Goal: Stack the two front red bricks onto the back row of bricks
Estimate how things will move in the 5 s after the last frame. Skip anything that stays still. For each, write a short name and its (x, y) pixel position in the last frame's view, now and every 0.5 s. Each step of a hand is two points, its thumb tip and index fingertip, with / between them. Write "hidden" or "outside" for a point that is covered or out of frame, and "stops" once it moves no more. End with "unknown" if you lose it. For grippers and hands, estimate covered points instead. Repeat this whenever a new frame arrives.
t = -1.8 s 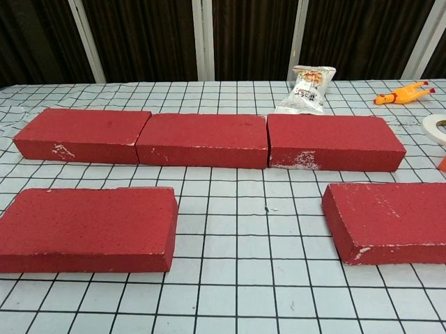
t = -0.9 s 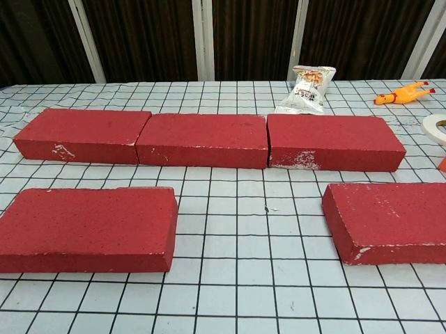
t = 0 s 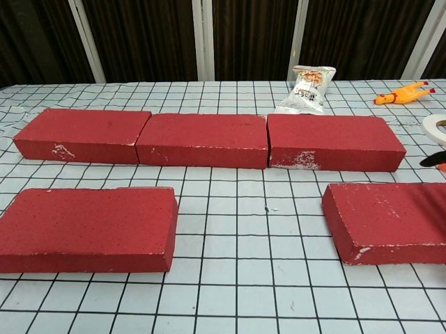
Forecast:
red brick with chipped corner: (417, 222) (417, 222) (416, 215) (409, 172) (369, 100) (306, 90) (277, 109) (276, 116) (280, 120) stops
right robot hand: (445, 240)/(421, 164) (431, 251)/(383, 173) (427, 245)/(382, 172) (417, 199)/(377, 131) (368, 119)/(340, 63) (296, 102)/(280, 61) (268, 121)/(255, 82) (266, 128)/(254, 90) (270, 132)/(258, 94) stops

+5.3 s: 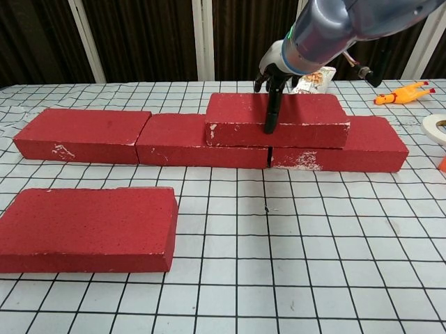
plain red brick: (84, 229) (84, 229) (84, 229) (84, 229) (84, 229) (84, 229) (84, 229) (84, 222) (82, 199) (89, 132) (103, 96)
left robot hand: outside outside outside outside (0, 226)/(65, 149) (41, 255)/(104, 173) (50, 260)/(109, 181) (55, 253)/(110, 177) (56, 226)/(105, 159) (59, 151)/(113, 96) (79, 109)/(126, 65)
right robot hand: (268, 132)/(256, 91) (292, 94)/(274, 42) outside outside outside outside outside outside outside outside outside

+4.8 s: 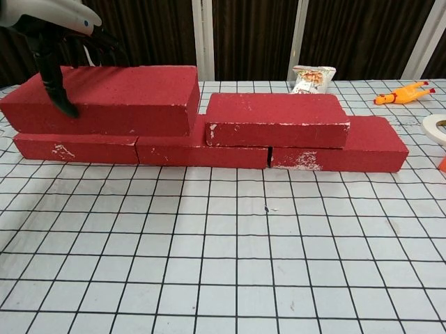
plain red brick: (102, 101) (105, 88) (114, 98) (129, 105) (134, 109) (136, 111) (138, 112) (140, 113) (141, 115) stops
left robot hand: (76, 115)/(128, 68) (83, 100)/(124, 61) (94, 109)/(132, 70) (110, 116)/(144, 78) (115, 120)/(149, 83) (119, 122)/(152, 86) (121, 123)/(154, 86) (123, 125)/(156, 87) (123, 125)/(157, 88) (125, 126)/(157, 88) (128, 129)/(160, 88)

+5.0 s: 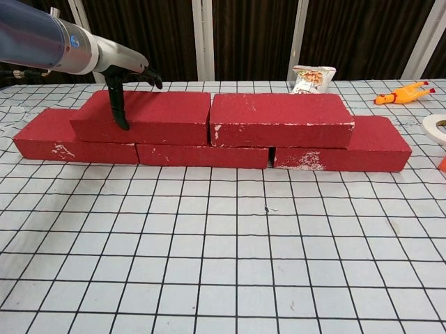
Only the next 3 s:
left robot hand: (128, 129)/(160, 88) (86, 114)/(125, 64) (17, 137)/(60, 81) (23, 157)/(71, 109) (40, 165)/(85, 112) (37, 164)/(81, 111) (3, 153)/(48, 99)

